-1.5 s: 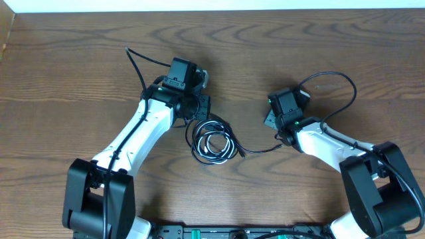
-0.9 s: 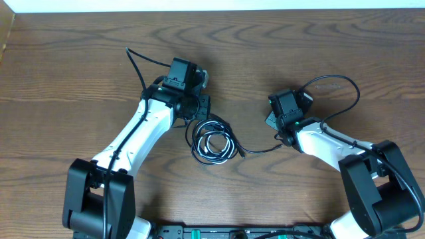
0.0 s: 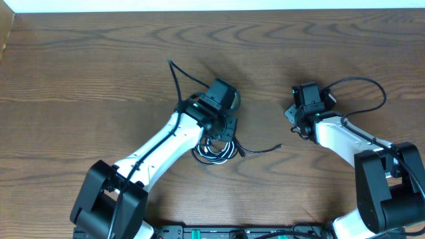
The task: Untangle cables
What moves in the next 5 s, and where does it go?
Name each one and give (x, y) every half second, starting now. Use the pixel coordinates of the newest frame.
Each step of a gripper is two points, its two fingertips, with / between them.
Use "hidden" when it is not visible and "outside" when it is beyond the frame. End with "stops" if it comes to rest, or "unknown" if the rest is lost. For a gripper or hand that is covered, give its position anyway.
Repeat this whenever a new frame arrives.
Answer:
black cable: (216, 141) (216, 141) (216, 141) (225, 135) (236, 137) (241, 140) (242, 141) (243, 139) (244, 133) (242, 125) (250, 139)
white cable: (215, 142) (215, 142) (215, 142) hidden hidden hidden hidden (242, 138) (244, 131) (240, 126) (248, 139)
robot's left gripper: (223, 130)/(230, 132) (227, 137)/(238, 140) (231, 149)/(232, 149) (231, 148)/(232, 149) (243, 151)/(244, 152) (246, 161)/(246, 162) (245, 162)/(245, 163) (252, 153)/(253, 155) (250, 136)/(251, 137) (246, 125)/(246, 126) (254, 142)/(255, 143)
robot's right gripper: (296, 115)/(301, 120) (295, 113)/(303, 121) (297, 115)/(301, 119) (272, 109)/(281, 114) (258, 122)/(263, 124) (265, 129)/(270, 132) (257, 129)/(263, 135) (255, 125)/(260, 135) (256, 120)/(262, 139) (263, 114)/(268, 137) (256, 115)/(263, 140)

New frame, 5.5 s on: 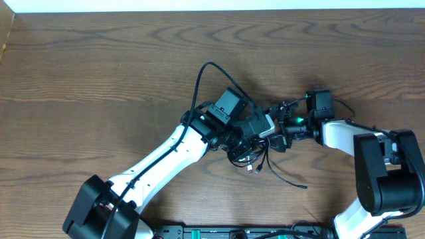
black cable: (251, 142) (248, 144) (242, 149) (234, 160) (232, 162) (231, 163) (230, 163) (230, 163) (230, 163) (230, 163) (230, 153)
white cable: (249, 142) (246, 143) (244, 143) hidden hidden hidden (226, 165) (226, 165) (226, 165) (226, 164) (227, 153)
robot's left gripper: (256, 146)/(256, 147) (254, 150)/(254, 151) (249, 164)/(250, 165) (242, 176)/(243, 178) (240, 176)/(242, 181) (240, 167)/(248, 181) (246, 153)/(249, 159) (240, 151)/(244, 157) (239, 152)/(243, 158) (242, 156)/(243, 157) (245, 149)/(246, 150)
robot's right gripper: (251, 119)/(257, 140) (255, 129)/(255, 129) (254, 131)/(254, 131) (250, 131)/(255, 133) (242, 134)/(249, 137) (240, 139)/(240, 139) stops

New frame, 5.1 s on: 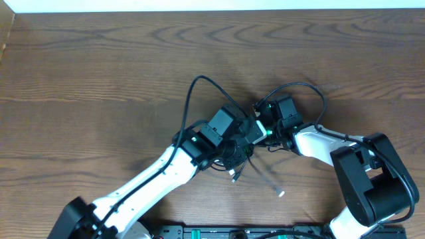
black cable: (230, 150) (229, 153) (228, 157) (228, 160) (226, 162) (225, 164) (224, 162) (222, 154) (218, 150) stops
white cable: (227, 150) (226, 153) (224, 156) (223, 158) (222, 160) (221, 162) (219, 160) (217, 153) (213, 149) stops
robot's left gripper: (246, 147)/(247, 148) (235, 125)/(236, 126) (231, 130)/(235, 134) (238, 156)/(246, 165) (240, 155)/(248, 169) (245, 161)/(246, 162) (242, 161)/(243, 162) (237, 142)/(238, 143) (238, 138)/(239, 138) (236, 136)/(237, 137) (241, 137)/(242, 137)
robot's right gripper: (241, 137)/(241, 137) (242, 137)/(242, 137) (243, 137)/(243, 137) (245, 134)/(248, 134) (245, 134)/(248, 134) (245, 133)/(249, 134) (245, 133)/(249, 134) (250, 135)/(253, 135) (240, 136)/(245, 135) (237, 138)/(243, 137) (235, 140)/(241, 138)

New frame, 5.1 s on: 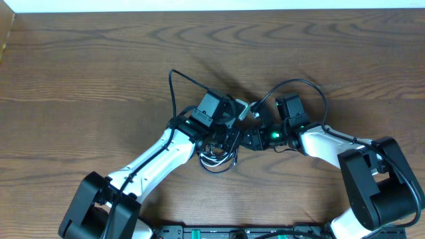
black cable: (219, 149) (220, 148) (222, 147) (225, 152) (228, 154) (244, 140) (248, 136) (245, 137) (240, 139) (225, 144) (223, 146)
white cable: (216, 147) (219, 147) (222, 147) (226, 152) (230, 155) (246, 141) (249, 138) (247, 139) (243, 140) (229, 145) (227, 146)
robot's left gripper: (242, 137)/(243, 138) (244, 140)/(245, 141) (247, 145)/(248, 145) (249, 153)/(250, 154) (246, 152)/(247, 152) (257, 167)/(257, 168) (244, 139)/(245, 140) (223, 119)/(228, 121) (219, 121)/(230, 126) (205, 114)/(225, 123) (184, 119)/(206, 121)
robot's right gripper: (236, 140)/(241, 138) (233, 135)/(238, 133) (233, 133)/(236, 131) (236, 136)/(237, 133) (233, 134)/(237, 133) (259, 117)/(268, 118) (266, 109)/(282, 110) (248, 116)/(260, 115) (238, 122)/(239, 120) (238, 128)/(238, 125) (222, 132)/(224, 128)

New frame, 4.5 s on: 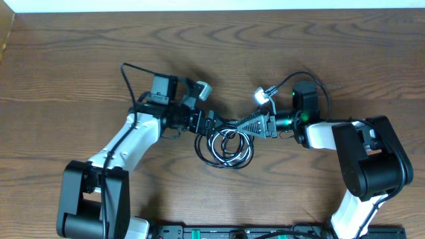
robot's left gripper: (205, 114)/(225, 123) (184, 119)/(206, 121) (181, 121)/(204, 123) (181, 121)/(204, 124) (180, 121)/(203, 124) (180, 121)/(203, 124) (180, 121)/(203, 124) (180, 121)/(203, 124) (180, 121)/(203, 124) (193, 117)/(211, 122) (195, 115)/(212, 122)
robot's right gripper: (238, 128)/(238, 125) (222, 132)/(224, 128) (219, 135)/(225, 132) (205, 145)/(214, 136) (211, 142)/(220, 133) (215, 141)/(224, 134) (222, 136)/(233, 129) (223, 139)/(234, 132) (230, 135)/(230, 135) (231, 131)/(231, 131) (228, 126)/(228, 126)

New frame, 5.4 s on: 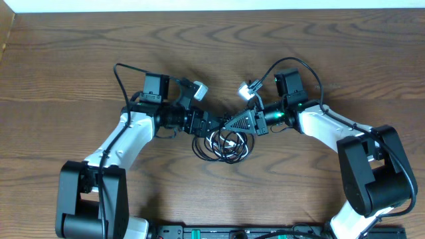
black cable: (223, 143) (224, 143) (224, 139) (224, 135) (222, 133) (214, 130) (208, 150) (201, 172) (203, 175) (206, 172) (224, 155)
white cable: (228, 142) (228, 141) (229, 138) (230, 135) (227, 132) (219, 125) (214, 141) (207, 159) (203, 162) (208, 158) (229, 140)
robot's left gripper: (207, 114)/(224, 125) (209, 108)/(226, 119) (214, 107)/(230, 118) (230, 101)/(237, 112) (231, 101)/(241, 111) (206, 83)/(215, 85) (184, 78)/(195, 77) (187, 101)/(199, 97) (178, 115)/(193, 112) (147, 117)/(166, 112) (145, 119)/(165, 113)
robot's right gripper: (226, 126)/(226, 126) (227, 127)/(227, 127) (222, 128)/(222, 128) (221, 129)/(221, 129) (219, 128)/(219, 128) (211, 137)/(211, 137) (213, 151)/(212, 150) (219, 147)/(215, 142) (216, 150)/(216, 147) (209, 160)/(211, 160) (238, 138)/(238, 138)

